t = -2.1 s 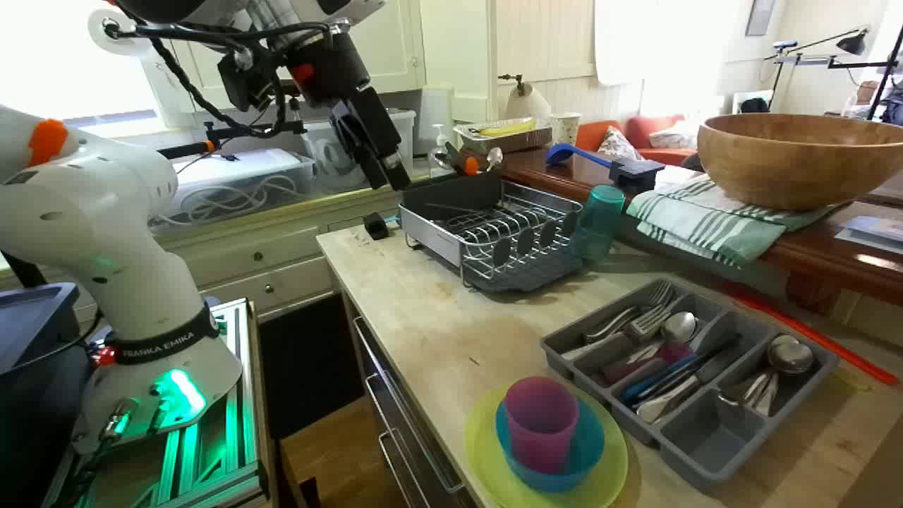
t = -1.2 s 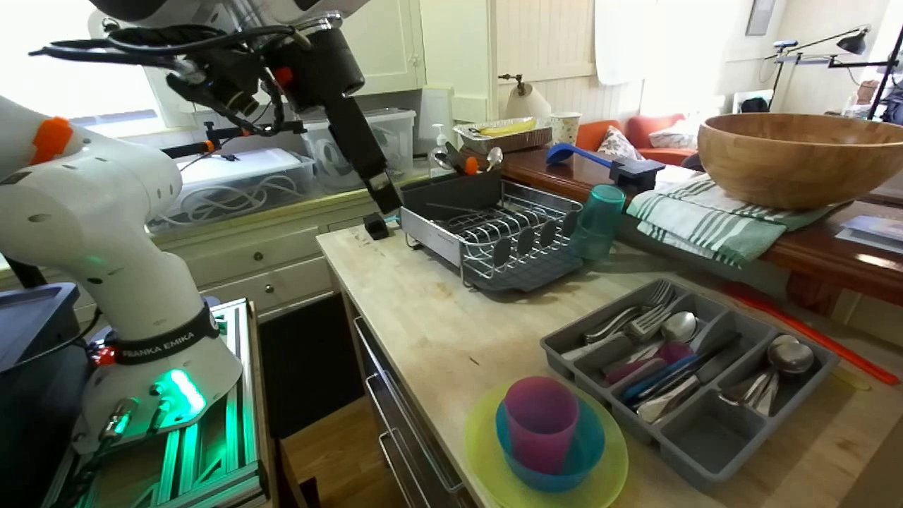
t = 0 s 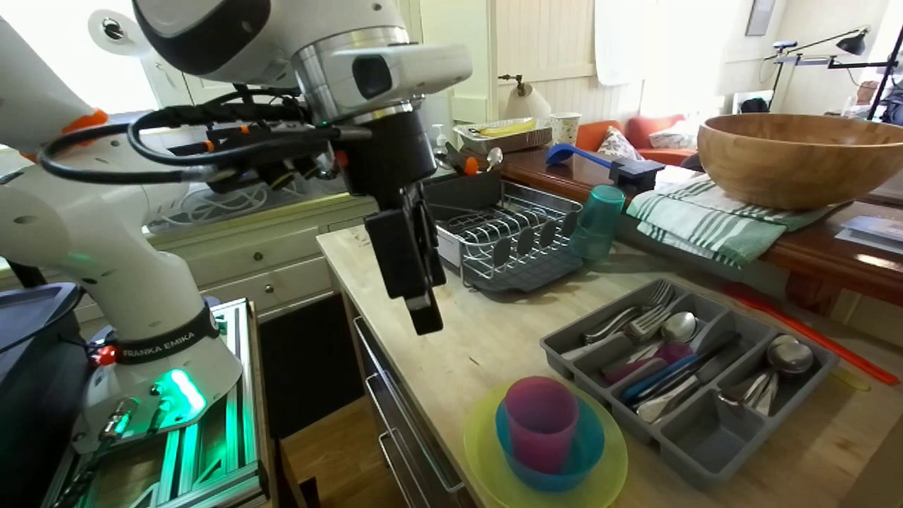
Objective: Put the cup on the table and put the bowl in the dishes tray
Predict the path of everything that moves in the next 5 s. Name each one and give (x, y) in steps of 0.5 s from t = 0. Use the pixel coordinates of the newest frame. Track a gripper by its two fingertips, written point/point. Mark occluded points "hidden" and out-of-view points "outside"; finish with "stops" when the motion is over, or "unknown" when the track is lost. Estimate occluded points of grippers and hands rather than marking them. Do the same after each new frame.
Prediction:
pink plastic cup: (542, 423) (542, 423) (542, 423) (542, 423) (542, 423) (550, 424) (557, 417) (547, 362) (520, 329) (490, 301) (460, 283)
gripper: (434, 328)/(437, 287) (481, 375)/(481, 323) (525, 396)/(517, 342) (543, 396)/(529, 342) (550, 388)/(539, 358) (549, 387)/(548, 384) (549, 384)/(548, 381) (540, 328)/(539, 326) (506, 279)/(505, 278) (479, 264)/(477, 263) (452, 261)/(451, 260)

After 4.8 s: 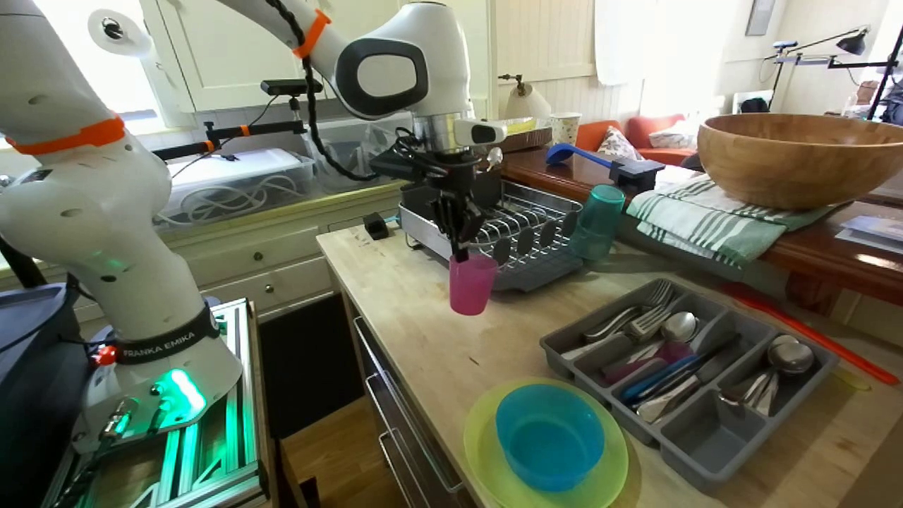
pink plastic cup: (471, 284) (444, 282) (435, 281) (435, 279) (442, 277) (441, 285) (439, 298) stops
gripper: (463, 261)/(461, 260) (436, 261)/(435, 260) (422, 259)/(421, 259) (427, 259)/(425, 259) (431, 257)/(430, 256) (432, 265)/(431, 264) (441, 275)/(432, 270) (452, 266)/(430, 254) (470, 237)/(447, 224) (507, 250)/(489, 227) (514, 334)/(504, 289)

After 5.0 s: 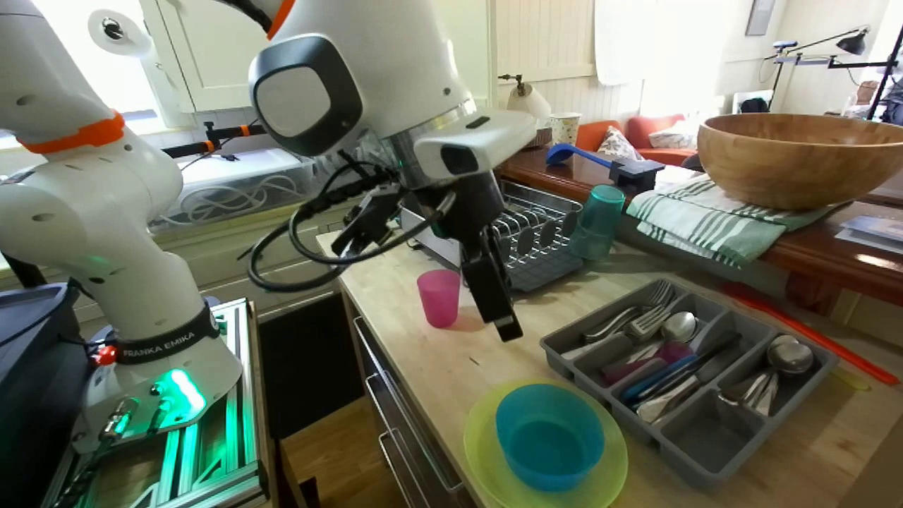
blue plastic bowl: (550, 436) (550, 436) (550, 436) (552, 440) (564, 452) (569, 428) (527, 359) (491, 290) (474, 239) (478, 219) (480, 217)
gripper: (514, 334)/(504, 289) (525, 395)/(512, 339) (538, 423)/(520, 366) (546, 437)/(532, 397) (554, 418)/(552, 412) (558, 396)/(557, 393) (516, 341)/(515, 339) (459, 265)/(457, 264) (442, 219)/(439, 219) (447, 207)/(444, 207) (447, 208)/(444, 207)

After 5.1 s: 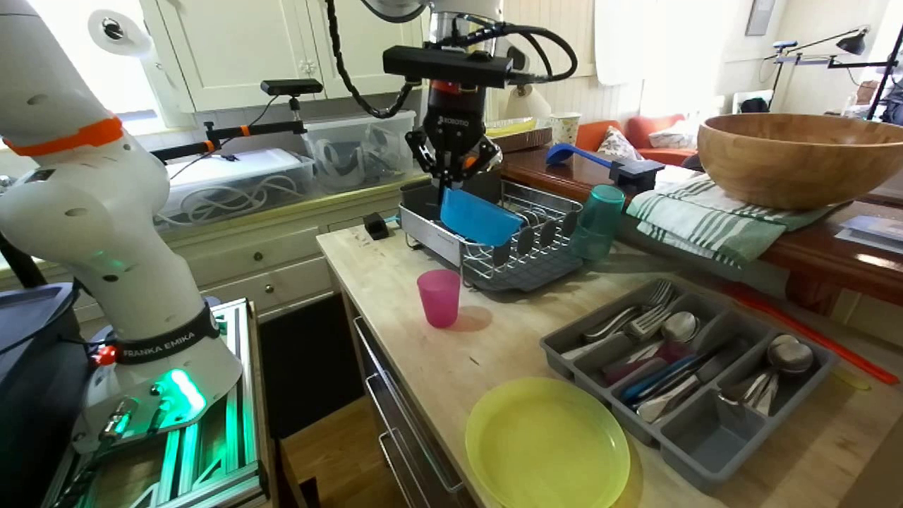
blue plastic bowl: (480, 217) (476, 204) (476, 190) (481, 201) (487, 211) (485, 223) (479, 233) (478, 238) stops
gripper: (447, 207)/(444, 207) (445, 196)/(442, 195) (448, 182)/(446, 181) (458, 195)/(457, 194) (469, 202)/(467, 201) (466, 212)/(465, 211) (460, 218)/(458, 218) (462, 225)/(461, 224) (463, 229)/(462, 228) (464, 229)/(463, 228) (470, 228)/(451, 216)

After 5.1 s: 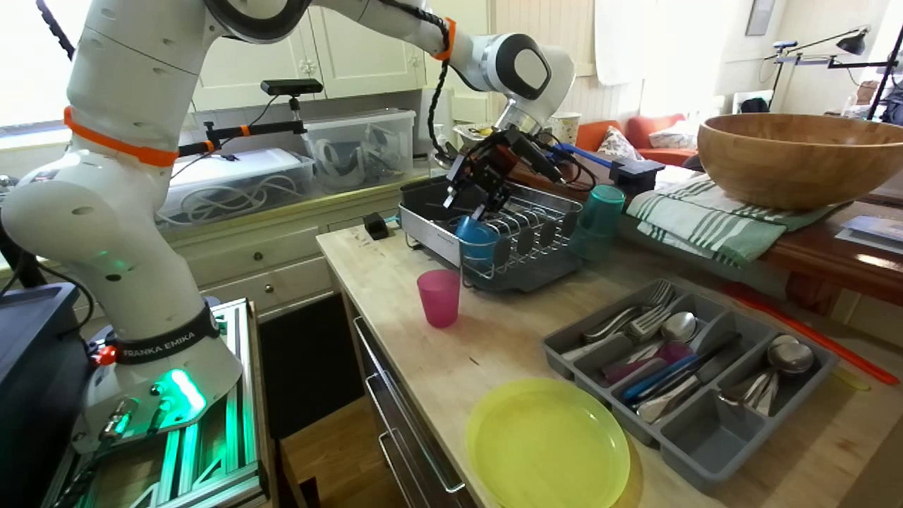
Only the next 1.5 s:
gripper: (472, 224)/(448, 210) (476, 198)/(443, 180) (472, 174)/(430, 157) (465, 159)/(421, 146)

